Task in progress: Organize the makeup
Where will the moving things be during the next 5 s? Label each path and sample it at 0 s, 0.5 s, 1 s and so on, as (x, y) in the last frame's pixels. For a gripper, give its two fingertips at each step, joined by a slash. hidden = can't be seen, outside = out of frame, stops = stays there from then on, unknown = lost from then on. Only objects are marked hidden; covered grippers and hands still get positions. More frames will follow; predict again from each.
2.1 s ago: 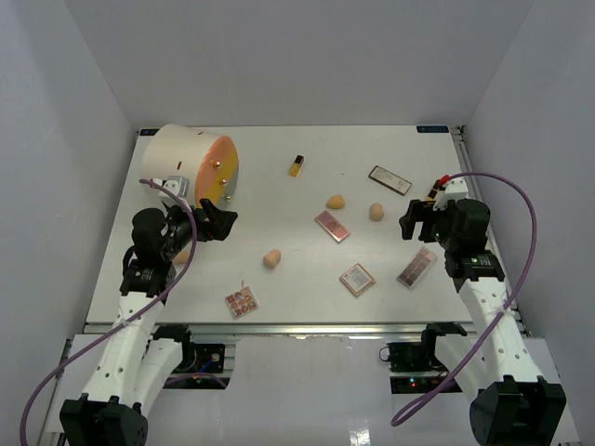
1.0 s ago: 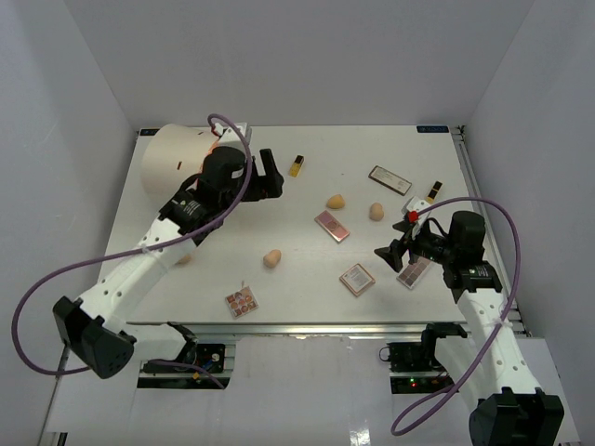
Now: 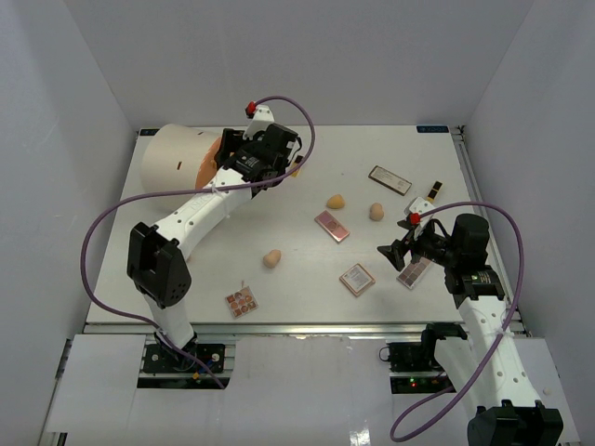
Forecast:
robot's left gripper: (215, 156)/(239, 157) (214, 161)/(232, 163) (214, 162)/(227, 164) (215, 162)/(222, 163) (227, 162)/(229, 163) (231, 162)/(238, 164) (214, 158)/(222, 161) stops

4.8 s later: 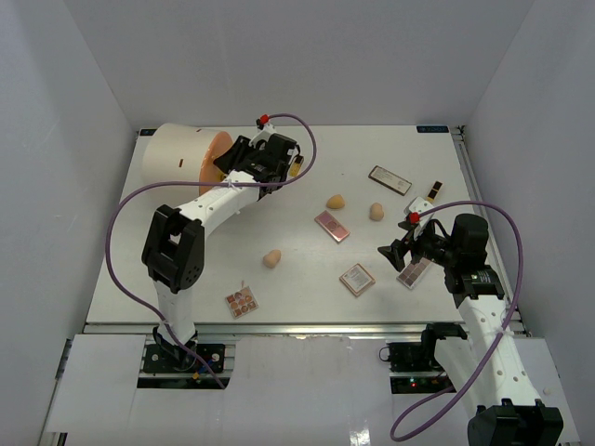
orange drawer with metal knob: (215, 165) (215, 165) (215, 165) (221, 166) (228, 168) stops
beige gourd-shaped makeup sponge: (271, 258) (271, 258) (271, 258) (271, 258) (271, 258) (271, 258) hidden hidden hidden (270, 254) (255, 175)
robot's left gripper: (214, 160)/(221, 163) (214, 159)/(222, 161) (215, 158)/(220, 160) (228, 160)/(233, 162) (247, 164)/(253, 166) (257, 156)/(275, 164) (277, 196)/(306, 206) (260, 263)/(285, 267) (263, 258)/(279, 260) (265, 254)/(266, 255) (266, 177)/(268, 178)

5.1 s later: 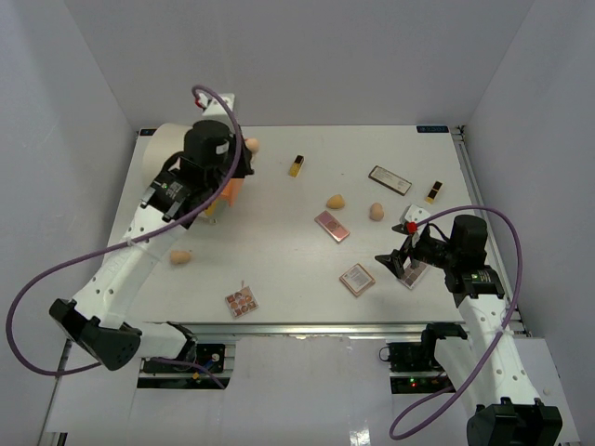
beige gourd-shaped makeup sponge: (249, 146) hidden (226, 164) (227, 171) (231, 169) (232, 168) (232, 168) (232, 168) (232, 168) hidden hidden
beige egg-shaped makeup sponge: (377, 212) (377, 212) (377, 212) (377, 212) (377, 212) (377, 212) (378, 213) (326, 193) (259, 163) (232, 157) (227, 156)
robot's left gripper: (247, 154)/(249, 154) (224, 152)/(226, 152) (219, 154)/(232, 154) (215, 148)/(230, 147) (205, 182)/(229, 184) (210, 218)/(232, 224) (201, 218)/(224, 223) (189, 217)/(213, 220) (177, 217)/(202, 217) stops
robot's right gripper: (375, 255)/(391, 229) (375, 255)/(391, 228) (375, 255)/(391, 228) (375, 255)/(391, 229) (376, 214)/(394, 198) (376, 217)/(392, 213) (373, 215)/(381, 213) (348, 200)/(349, 199) (262, 144)/(263, 142) (223, 155)/(224, 152) (222, 161)/(229, 144)

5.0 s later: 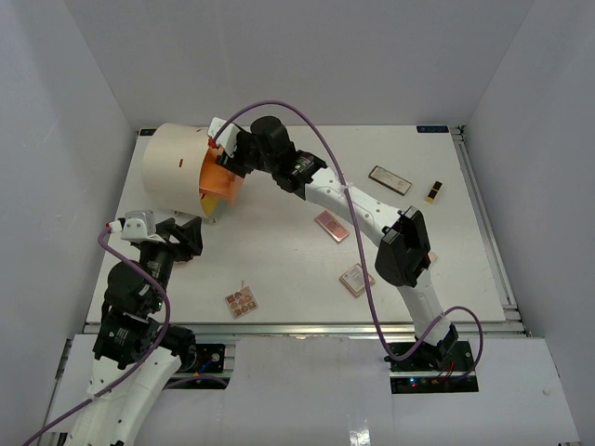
beige elongated makeup sponge: hidden hidden hidden (180, 256) (180, 257) (180, 257) (173, 237) (182, 194) (217, 168) hidden hidden
robot's left gripper: (173, 217)/(199, 216) (176, 217)/(202, 216) (197, 248)/(220, 237) (163, 263)/(175, 240) (170, 264)/(178, 244) (176, 264)/(180, 253) (171, 243)/(173, 239) (182, 198)/(185, 194) (215, 169)/(220, 168) (214, 158)/(219, 158) (209, 161)/(230, 162)
robot's right gripper: (222, 161)/(229, 143) (230, 163)/(238, 142) (327, 239)/(331, 220) (342, 232)/(347, 213) (345, 231)/(351, 211) (347, 231)/(353, 211) (348, 230)/(354, 210) (349, 229)/(355, 210) (350, 228)/(357, 209) (354, 225)/(361, 208) (355, 225)/(362, 208)

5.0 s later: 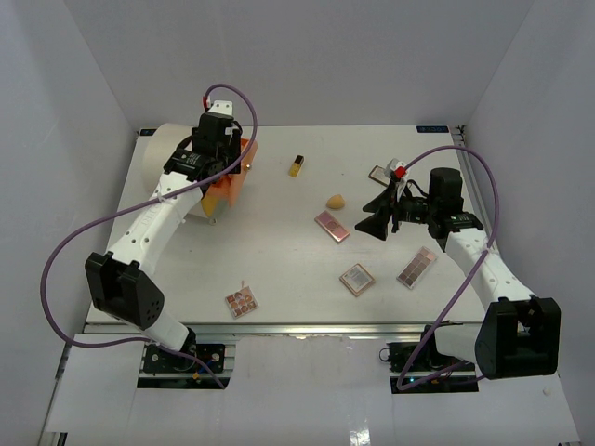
orange-tan teardrop makeup sponge: (336, 202) (336, 202) (336, 202) (335, 202) (319, 186) (271, 147) (217, 147) (220, 153) hidden (205, 164) hidden
robot's left gripper: (208, 160)/(231, 161) (206, 152)/(237, 153) (192, 204)/(225, 207) (177, 216)/(210, 218) (175, 216)/(209, 218) (167, 216)/(202, 216) (164, 217)/(198, 215) (164, 217)/(198, 215) (168, 216)/(202, 216) (237, 207)/(250, 211) (277, 184)/(292, 188)
robot's right gripper: (355, 225)/(362, 208) (353, 227)/(362, 211) (327, 212)/(345, 197) (330, 204)/(342, 197) (334, 200)/(335, 199) (269, 131)/(269, 130) (218, 149)/(220, 146) (215, 164)/(222, 144) (219, 169)/(226, 146) (322, 223)/(325, 211) (354, 221)/(359, 212)

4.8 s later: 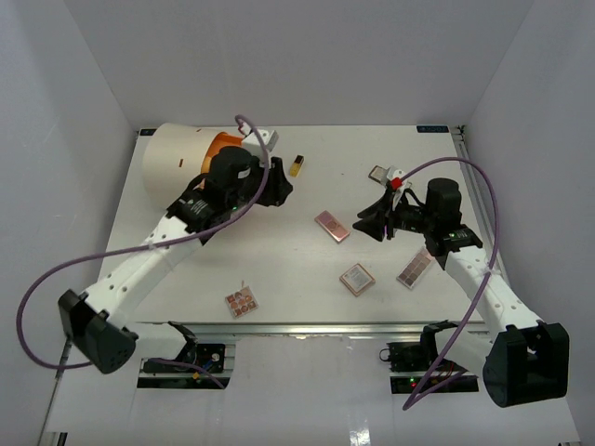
orange drawer with metal knob: (228, 168) (228, 168) (218, 166) stops
robot's left gripper: (277, 183)/(290, 187) (260, 180)/(278, 187) (223, 172)/(253, 180) (216, 169)/(246, 175) (228, 176)/(258, 177) (223, 193)/(247, 184) (220, 183)/(235, 172) (215, 178)/(227, 168) (217, 178)/(226, 173) (219, 176)/(224, 174) (226, 181)/(231, 178)
robot's right gripper: (351, 225)/(356, 215) (356, 220)/(361, 211) (358, 219)/(363, 210) (359, 219)/(365, 209) (359, 219)/(364, 209) (360, 219)/(365, 209) (360, 218)/(366, 209) stops

